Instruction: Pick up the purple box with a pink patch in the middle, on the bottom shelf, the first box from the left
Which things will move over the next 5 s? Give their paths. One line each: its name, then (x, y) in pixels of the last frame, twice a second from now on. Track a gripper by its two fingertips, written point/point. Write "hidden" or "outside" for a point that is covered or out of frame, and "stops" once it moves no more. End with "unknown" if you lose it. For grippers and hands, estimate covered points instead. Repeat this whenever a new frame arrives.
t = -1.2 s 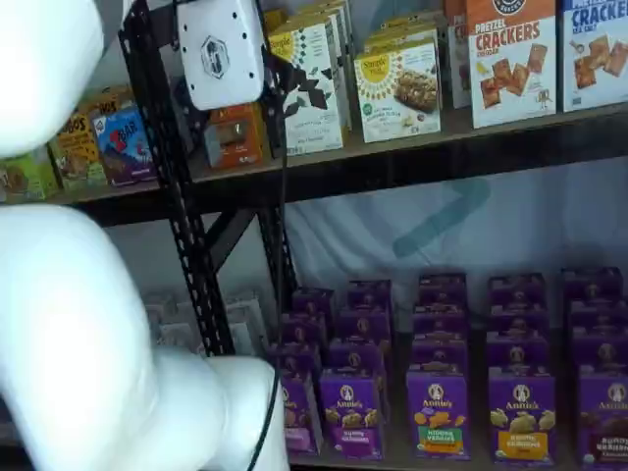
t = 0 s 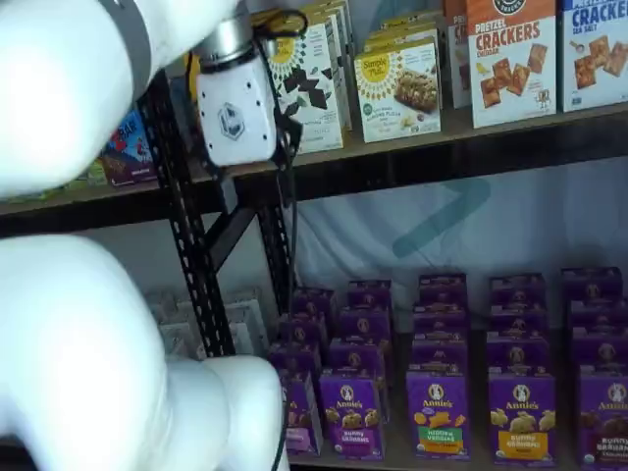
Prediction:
gripper: (233, 205)/(285, 200) (239, 244)/(289, 243) (252, 282)/(299, 282) (257, 325)/(301, 325) (258, 347)/(300, 350) (259, 368)/(301, 371) (265, 383)/(304, 382) (262, 403)/(299, 403) (264, 402)/(300, 403) (274, 389)/(308, 391) (280, 383)/(313, 385)

